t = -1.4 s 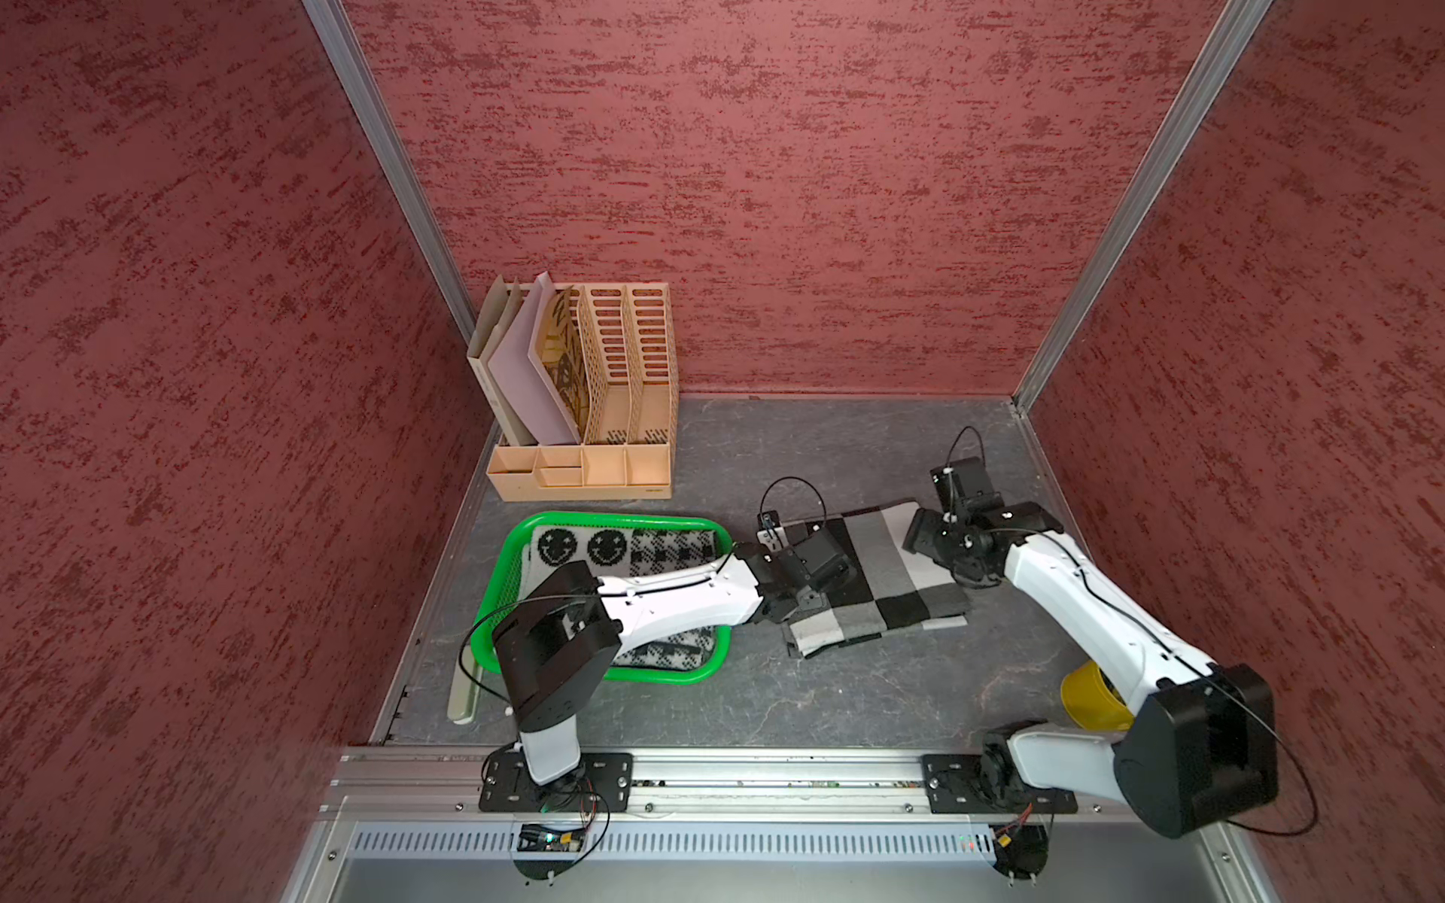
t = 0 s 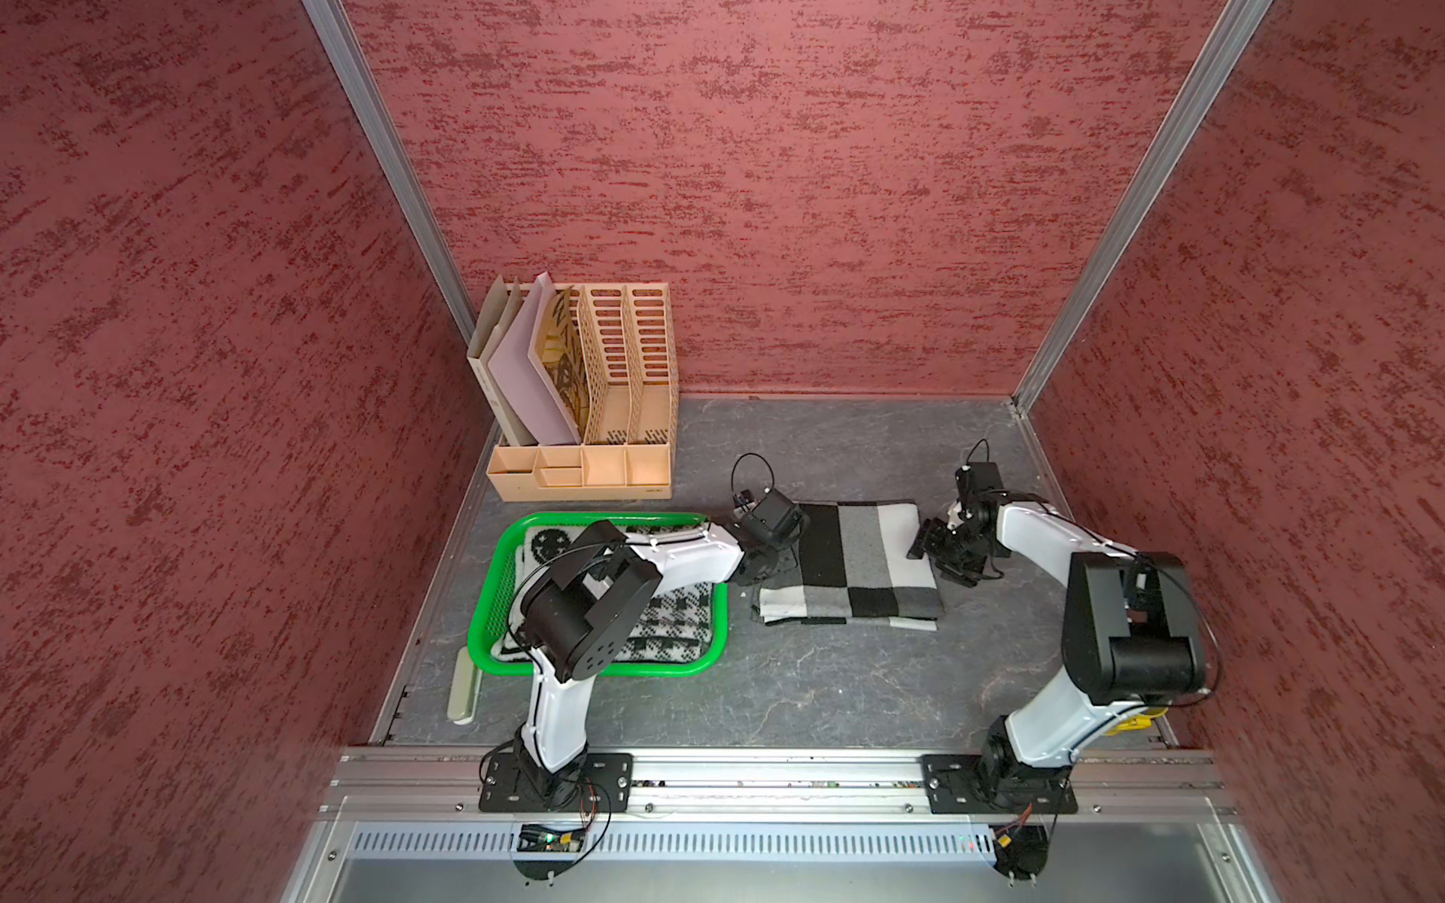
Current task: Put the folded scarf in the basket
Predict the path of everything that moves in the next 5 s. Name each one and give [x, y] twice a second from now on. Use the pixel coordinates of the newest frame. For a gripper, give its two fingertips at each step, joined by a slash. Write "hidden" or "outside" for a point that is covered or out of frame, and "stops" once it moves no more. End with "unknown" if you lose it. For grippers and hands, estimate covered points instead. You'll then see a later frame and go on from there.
folded checkered scarf: [849, 562] [851, 562] [842, 559] [784, 542] [727, 526] [631, 562] [603, 582] stops
robot's left gripper: [774, 562]/[776, 561] [782, 558]/[785, 557] [799, 551]/[801, 551] [785, 517]/[788, 516] [673, 493]/[676, 492] [544, 540]/[547, 538] [527, 561]/[529, 559] [528, 566]/[531, 564] [531, 585]/[533, 583] [519, 586]/[533, 572] [485, 594]/[519, 557]
robot's right gripper: [909, 555]/[942, 574] [901, 562]/[917, 571] [906, 557]/[910, 558] [884, 531]/[888, 532] [789, 513]/[794, 514] [681, 538]/[686, 537] [666, 558]/[671, 558] [665, 559]/[670, 559] [676, 576]/[684, 576] [680, 583]/[710, 583] [677, 570]/[734, 568]

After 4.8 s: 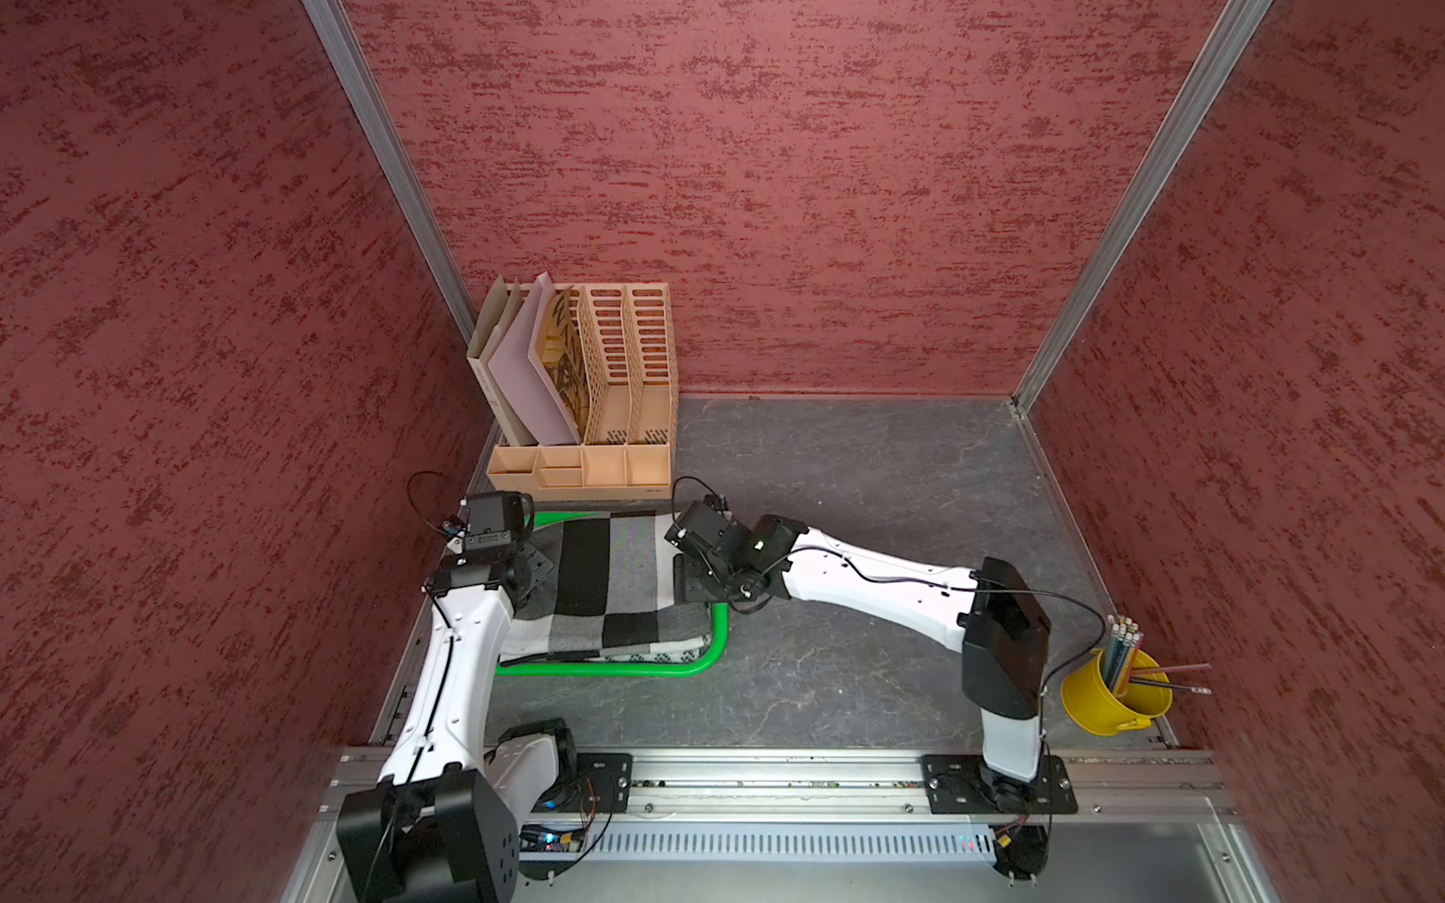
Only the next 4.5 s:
robot's left gripper: [508, 588]/[524, 572] [486, 551]/[535, 507] [535, 517]/[589, 491] [537, 540]/[589, 513] [540, 530]/[595, 515] [547, 514]/[603, 505] [558, 506]/[612, 500] [558, 496]/[611, 491] stops
robot's right gripper: [680, 582]/[723, 581] [763, 496]/[822, 497] [960, 492]/[1022, 513] [947, 501]/[1005, 517] [927, 506]/[982, 512] stops

